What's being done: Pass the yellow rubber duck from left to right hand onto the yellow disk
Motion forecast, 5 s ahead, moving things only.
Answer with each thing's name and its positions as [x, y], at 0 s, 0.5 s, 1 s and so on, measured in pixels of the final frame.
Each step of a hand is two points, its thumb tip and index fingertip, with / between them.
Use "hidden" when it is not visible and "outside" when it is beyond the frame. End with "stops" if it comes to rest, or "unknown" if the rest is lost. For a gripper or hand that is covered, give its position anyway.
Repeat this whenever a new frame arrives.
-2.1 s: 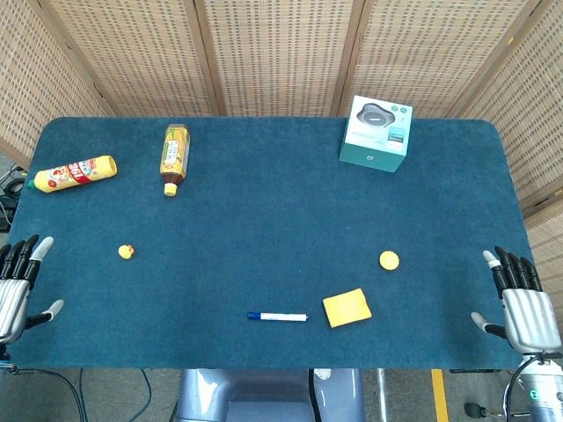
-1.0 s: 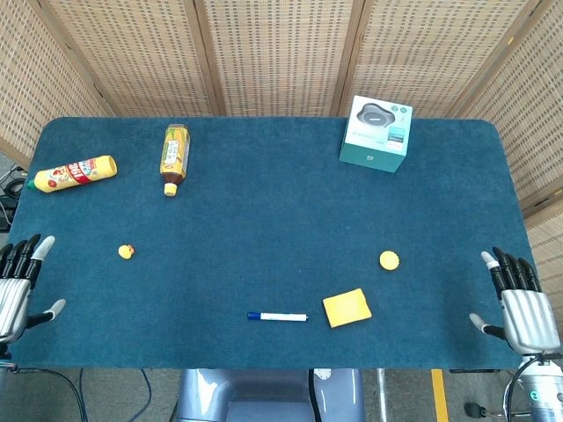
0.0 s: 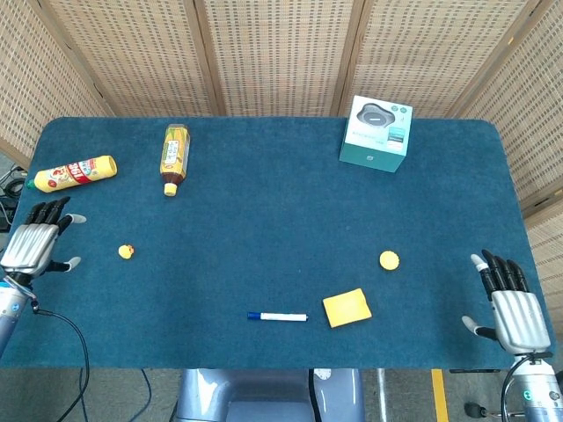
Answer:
yellow rubber duck: [126, 252] [126, 252] [126, 252] [126, 252] [125, 254] [124, 258] [136, 248] [178, 229] [236, 220] [277, 225] hidden
left robot hand: [79, 259]/[84, 220] [106, 263]/[117, 229] [115, 264]/[124, 237] [119, 266]/[129, 241] [122, 268]/[131, 246] [124, 268]/[130, 251] [137, 256]/[143, 240] [177, 238]/[186, 221] [234, 229]/[245, 213] [274, 233]/[286, 219] [297, 244]/[309, 229]
right robot hand: [464, 318]/[472, 256] [464, 317]/[474, 255] [464, 317]/[474, 255] [462, 318]/[472, 256] [462, 317]/[472, 255] [462, 317]/[472, 255] [464, 316]/[475, 254] [469, 313]/[482, 251] [477, 309]/[493, 249] [487, 309]/[507, 250] [494, 307]/[516, 249]

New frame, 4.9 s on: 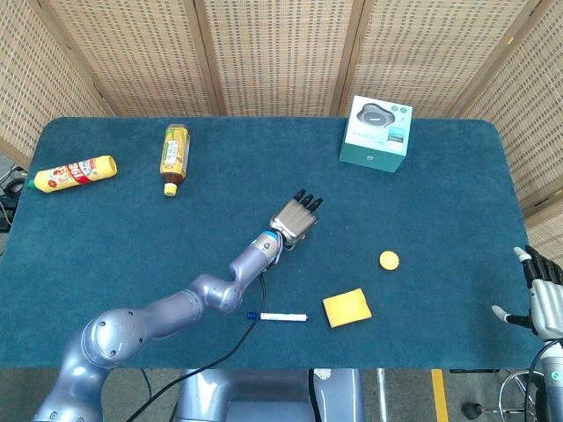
left robot hand: [296, 243]/[309, 229] [300, 248]/[311, 233] [296, 246]/[331, 210] [238, 211]/[263, 164] [139, 224]/[147, 169] [90, 270]/[91, 214] [80, 277]/[80, 221] stops
right robot hand: [494, 307]/[515, 249] [497, 306]/[520, 248] [497, 306]/[521, 247] [486, 308]/[506, 248] [475, 308]/[493, 249] [450, 283]/[460, 233] [368, 260]/[366, 222] [311, 255]/[304, 225] [299, 251]/[293, 225] [300, 251]/[294, 228] [302, 251]/[296, 230]

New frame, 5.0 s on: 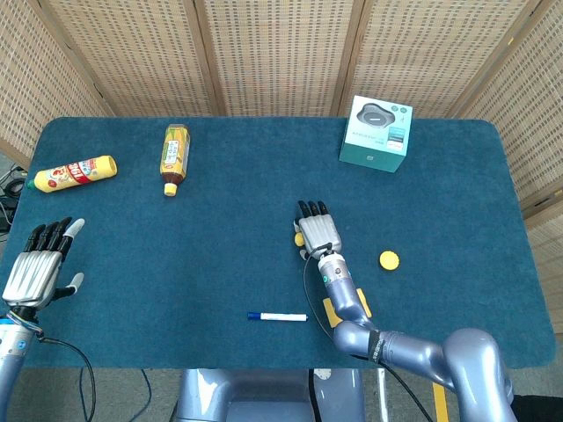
yellow rubber duck: [302, 238] [303, 242] [303, 245] [304, 242] [318, 239] [351, 244] [375, 250] [386, 253] [388, 258] stops
right robot hand: [302, 251]/[296, 230] [304, 251]/[300, 233] [306, 253]/[303, 236] [308, 251]/[305, 234] [324, 248]/[321, 231] [355, 253]/[353, 235] [379, 259]/[378, 241] [391, 261]/[390, 244] [394, 266]/[392, 249] [396, 267]/[393, 241] [409, 257]/[409, 211]

